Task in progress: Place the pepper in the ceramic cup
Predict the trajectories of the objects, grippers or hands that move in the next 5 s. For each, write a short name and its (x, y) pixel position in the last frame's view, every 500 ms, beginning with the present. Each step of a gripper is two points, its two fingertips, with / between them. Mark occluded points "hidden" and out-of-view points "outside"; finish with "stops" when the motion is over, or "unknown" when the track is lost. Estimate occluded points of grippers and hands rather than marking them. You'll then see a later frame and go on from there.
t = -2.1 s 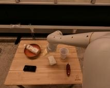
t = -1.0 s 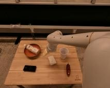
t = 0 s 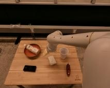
dark red pepper: (68, 70) (68, 70) (68, 70) (68, 70) (68, 70) (68, 70) (68, 70) (68, 70) (66, 70) (66, 68) (65, 67)
robot's right gripper: (44, 56)/(55, 52) (44, 55)/(55, 52) (47, 56)/(58, 53) (50, 64)/(62, 62) (55, 66)/(67, 66) (59, 68)/(71, 69) (61, 67)/(72, 68) (64, 67)/(68, 68) (67, 67)/(67, 67) (68, 66)/(69, 66) (67, 65)/(70, 65)

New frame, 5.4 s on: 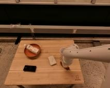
dark red pepper: (65, 66) (65, 66) (65, 66) (65, 66) (64, 66) (64, 66) (65, 66) (66, 64) (68, 60) (69, 56) (69, 53)
robot's right gripper: (61, 66)/(69, 65) (60, 67)/(70, 64) (60, 67)/(70, 63) (59, 69)/(69, 64) (60, 69)/(69, 66) (63, 68)/(66, 67) (65, 68)/(66, 67) (68, 66)/(68, 65) (70, 61)/(70, 61) (71, 56)/(72, 56) (70, 54)/(71, 54)

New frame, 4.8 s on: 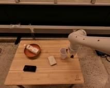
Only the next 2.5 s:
dark red pepper: (69, 53) (69, 52) (68, 52) (66, 52) (65, 52) (64, 52)
robot's right gripper: (70, 55)/(71, 55) (70, 54)/(71, 53) (67, 54)/(72, 51) (63, 55)/(73, 49) (63, 55)/(72, 49) (63, 54)/(73, 48)

